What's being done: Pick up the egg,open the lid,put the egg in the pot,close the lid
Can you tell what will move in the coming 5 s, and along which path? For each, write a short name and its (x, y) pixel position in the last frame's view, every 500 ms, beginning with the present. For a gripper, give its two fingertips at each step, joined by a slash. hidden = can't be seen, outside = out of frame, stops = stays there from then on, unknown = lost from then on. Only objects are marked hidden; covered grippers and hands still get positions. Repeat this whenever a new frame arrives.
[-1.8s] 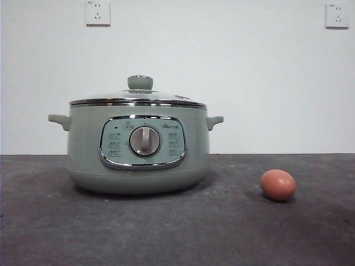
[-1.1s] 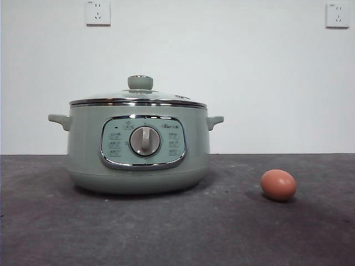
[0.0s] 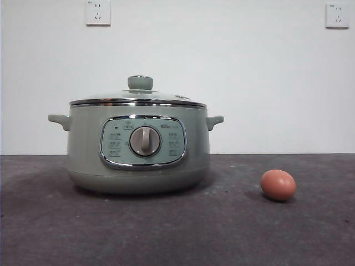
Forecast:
glass pot lid with green knob: (138, 96) (138, 96) (138, 96) (138, 96) (138, 96) (138, 96) (138, 92) (115, 52) hidden hidden hidden
left gripper: outside outside outside outside (123, 77)/(157, 65) (127, 90)/(158, 86) (129, 83)/(153, 82) (126, 74)/(153, 73) outside outside outside
right gripper: outside outside outside outside outside outside outside outside (284, 71)/(329, 89) (253, 158)/(305, 167) (260, 185)/(298, 187)

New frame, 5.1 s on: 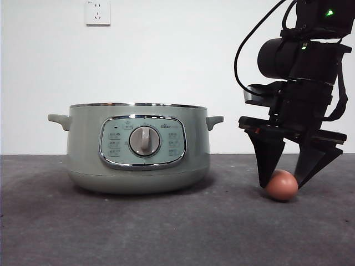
brown egg: (281, 185) (277, 162) (233, 61) (157, 65) hidden hidden hidden hidden hidden hidden hidden
glass pot lid with green knob: hidden hidden hidden hidden hidden hidden hidden hidden (132, 75) (138, 93) (138, 96)
left gripper: outside outside outside outside outside outside outside outside (122, 63)/(147, 58) (129, 83)/(153, 80) (128, 85)/(152, 82)
right gripper: (263, 188)/(297, 188) (258, 164)/(290, 163) (217, 61)/(245, 63) (140, 79)/(164, 85) (127, 138)/(153, 141) (123, 134)/(155, 139) outside outside outside outside outside

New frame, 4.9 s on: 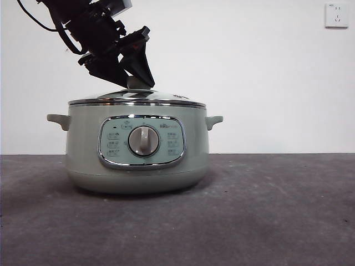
left gripper: (130, 89)/(154, 86) (123, 70)/(148, 63) (118, 54)/(143, 44) outside outside outside outside outside outside outside outside

